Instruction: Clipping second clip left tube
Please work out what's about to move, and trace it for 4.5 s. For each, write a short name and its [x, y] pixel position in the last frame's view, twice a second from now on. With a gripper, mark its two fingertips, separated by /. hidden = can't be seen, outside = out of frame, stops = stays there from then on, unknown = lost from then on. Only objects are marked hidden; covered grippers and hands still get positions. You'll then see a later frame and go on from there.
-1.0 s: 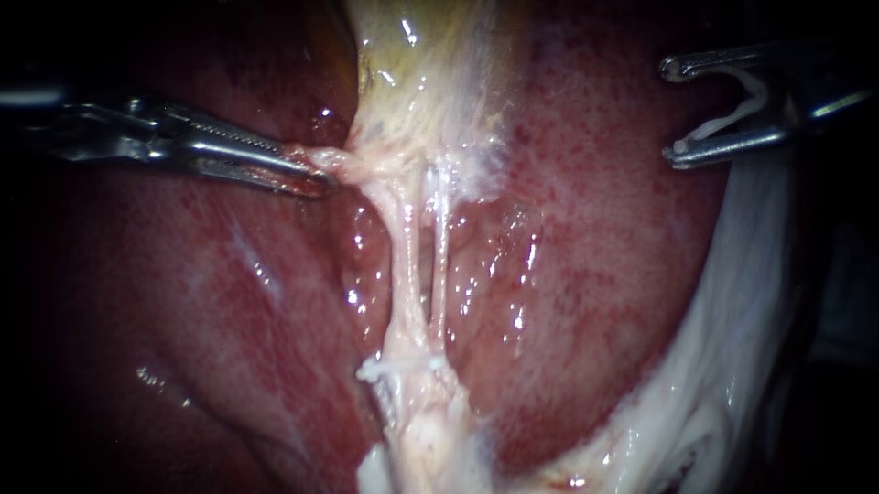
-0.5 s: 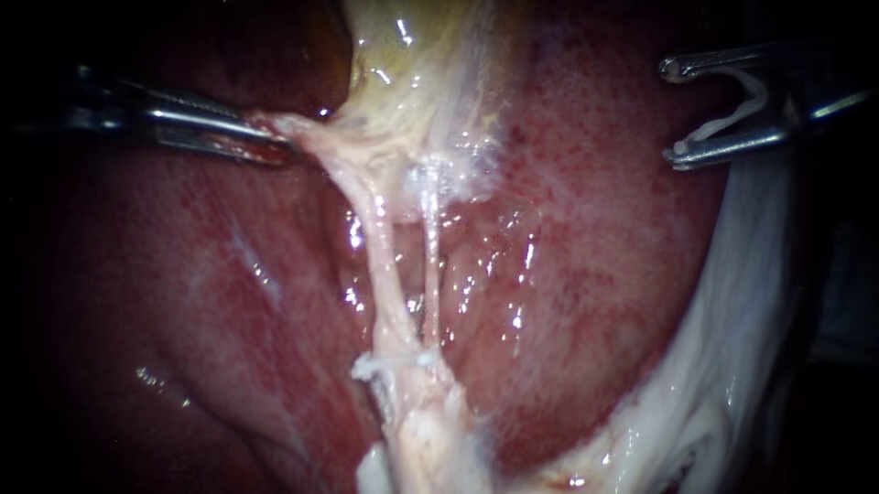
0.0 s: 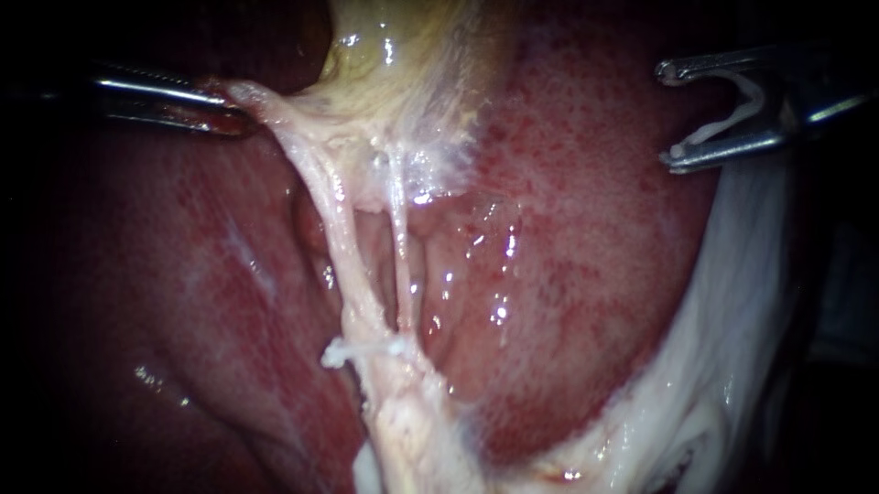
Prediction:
white surgical clip: [725, 110] [669, 161] [583, 222] [498, 283] [449, 315] [435, 310] [413, 321] [387, 337] [361, 354] [352, 354]
right gripper: [661, 71]/[666, 163] [608, 123]/[610, 220] [526, 187]/[522, 278] [444, 251]/[434, 336] [399, 285]/[390, 366] [396, 284]/[382, 354] [373, 298]/[360, 362] [342, 316]/[332, 377] [312, 335]/[305, 392] [300, 350]/[298, 375]

